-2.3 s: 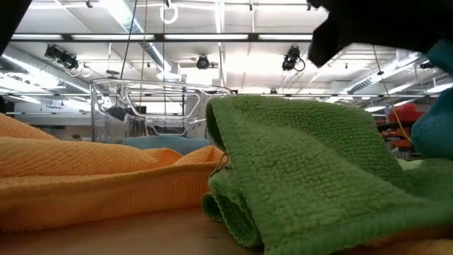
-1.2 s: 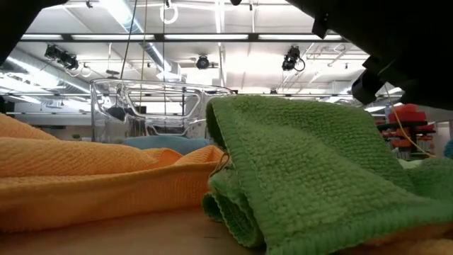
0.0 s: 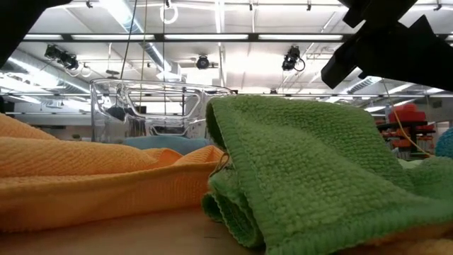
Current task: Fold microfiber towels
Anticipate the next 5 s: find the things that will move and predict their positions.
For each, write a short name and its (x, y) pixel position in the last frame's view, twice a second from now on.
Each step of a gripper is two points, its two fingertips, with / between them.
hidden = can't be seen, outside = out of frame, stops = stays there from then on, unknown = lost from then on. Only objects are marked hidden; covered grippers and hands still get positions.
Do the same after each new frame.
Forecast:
robot's left gripper: outside outside outside (441, 83)/outside outside outside outside outside outside outside outside

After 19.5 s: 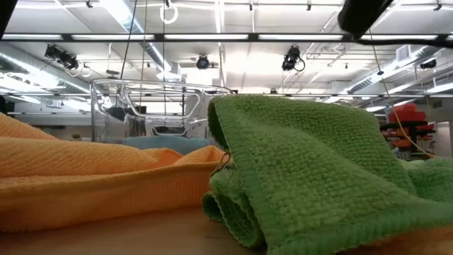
blue microfiber towel: hidden hidden hidden hidden hidden hidden hidden (430, 60) (393, 65) (382, 59) (388, 45)
green microfiber towel: (311, 177) (311, 177) (311, 177) (310, 179) (308, 178) (309, 178) (308, 175) (307, 171) (291, 163) (288, 162) (295, 165)
orange microfiber towel: (403, 241) (403, 241) (403, 241) hidden (400, 249) (400, 247) (402, 238) (405, 229) (394, 211) (392, 208) (396, 216)
robot's left gripper: outside outside outside outside outside outside outside outside outside (381, 0)/outside outside

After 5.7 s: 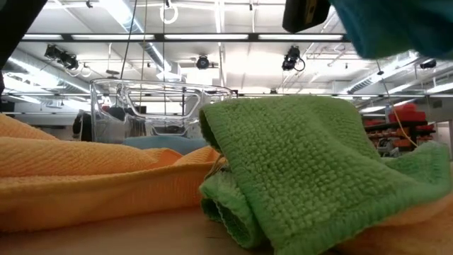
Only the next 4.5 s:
blue microfiber towel: (396, 25) (401, 30) (405, 35) (416, 75) (427, 114) (437, 141) (441, 145) stops

